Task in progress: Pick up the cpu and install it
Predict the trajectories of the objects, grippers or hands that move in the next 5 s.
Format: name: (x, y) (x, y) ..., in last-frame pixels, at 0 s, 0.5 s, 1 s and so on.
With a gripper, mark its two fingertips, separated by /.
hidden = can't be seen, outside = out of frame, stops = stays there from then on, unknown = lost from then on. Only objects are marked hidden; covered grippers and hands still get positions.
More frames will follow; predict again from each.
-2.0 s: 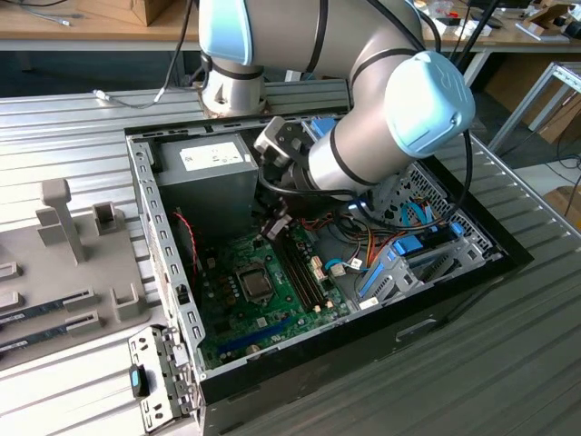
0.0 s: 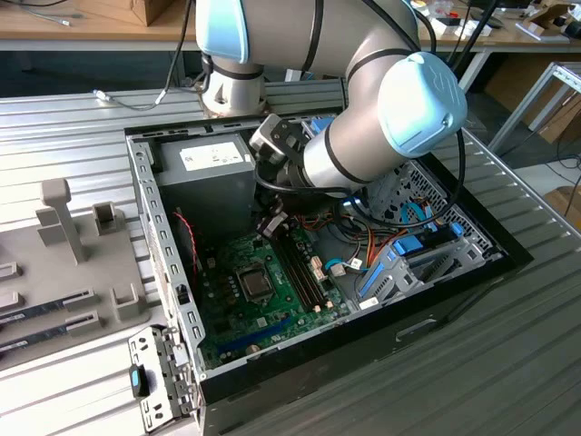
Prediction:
gripper: (256, 222)/(256, 222) (257, 222)/(256, 222) (257, 219)/(257, 220) (258, 222)/(258, 222) (260, 229)/(260, 230) (264, 239)/(264, 239) (267, 247)/(267, 247) (269, 252)/(269, 252) stops

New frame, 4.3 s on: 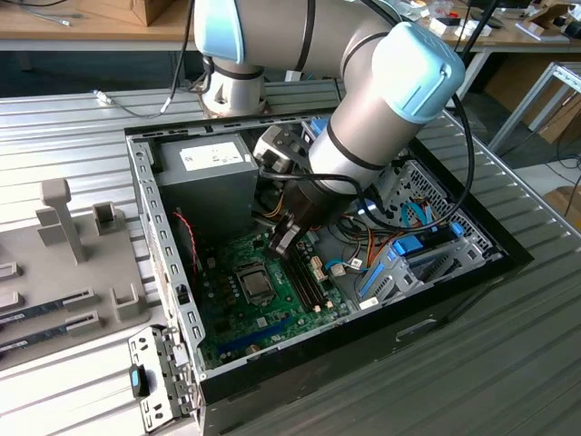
gripper: (271, 254)/(270, 254) (271, 251)/(271, 252) (272, 254)/(272, 254) (273, 258)/(273, 258) (273, 264)/(273, 264) (273, 270)/(272, 271) (273, 275)/(273, 275) (273, 281)/(273, 281) (276, 284)/(276, 284) (279, 284)/(279, 284) (280, 287)/(280, 287)

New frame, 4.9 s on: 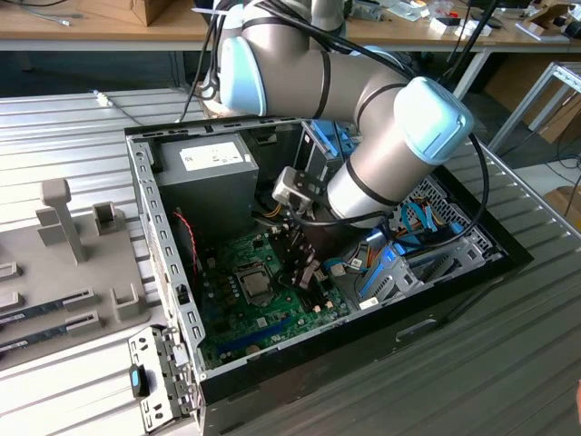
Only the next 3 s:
gripper: (280, 286)/(280, 287) (280, 288)/(280, 288) (286, 287)/(286, 287) (286, 288)/(286, 288) (288, 282)/(288, 282) (288, 275)/(288, 275) (290, 268)/(290, 268)

